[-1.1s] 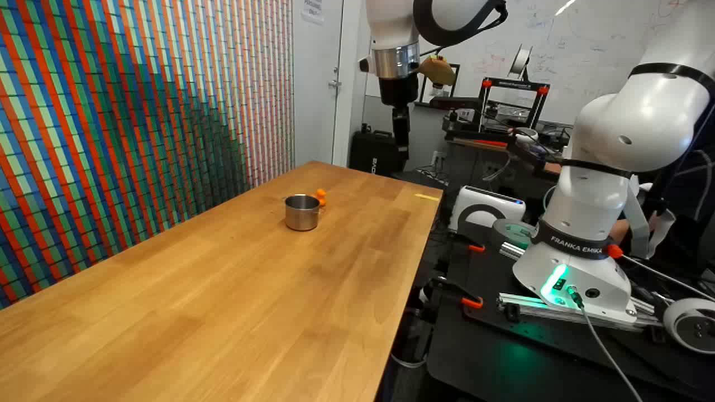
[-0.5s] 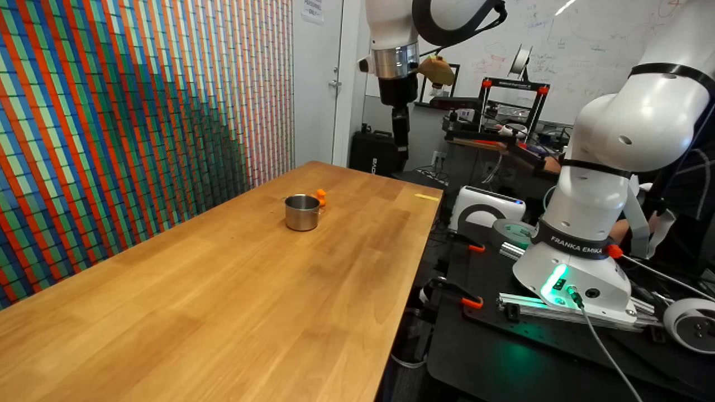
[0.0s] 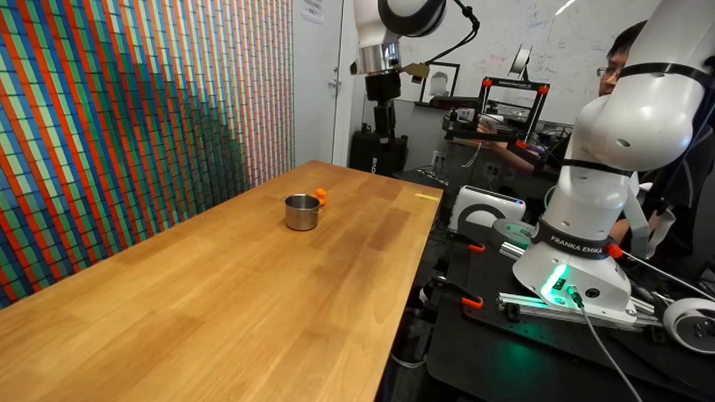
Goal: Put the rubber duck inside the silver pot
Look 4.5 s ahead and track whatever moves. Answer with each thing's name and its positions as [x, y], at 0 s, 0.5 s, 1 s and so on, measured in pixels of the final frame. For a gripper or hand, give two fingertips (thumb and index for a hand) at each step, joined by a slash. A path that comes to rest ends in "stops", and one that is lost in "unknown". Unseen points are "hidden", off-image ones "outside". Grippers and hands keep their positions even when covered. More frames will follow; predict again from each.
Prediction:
orange rubber duck: [320, 199] [320, 199] [320, 199] [320, 199] [320, 199] [319, 195] [314, 182] [304, 169] [303, 187] [303, 206]
black robot gripper: [384, 144]/[391, 141] [356, 147]/[369, 143] [337, 166]/[350, 160] [319, 186]/[332, 177] [314, 201]/[326, 193] [311, 200]/[320, 194] [307, 189]/[315, 184] [296, 177]/[306, 174] [291, 171]/[305, 169] [286, 165]/[305, 164]
human hand: [484, 122]/[477, 127] [462, 132]/[455, 138] [453, 139]/[446, 145] [445, 146]/[437, 152] [443, 149]/[435, 154] [450, 141]/[443, 145] [467, 129]/[459, 131] [458, 138]/[450, 142] [469, 126]/[461, 129] [482, 112]/[474, 114]

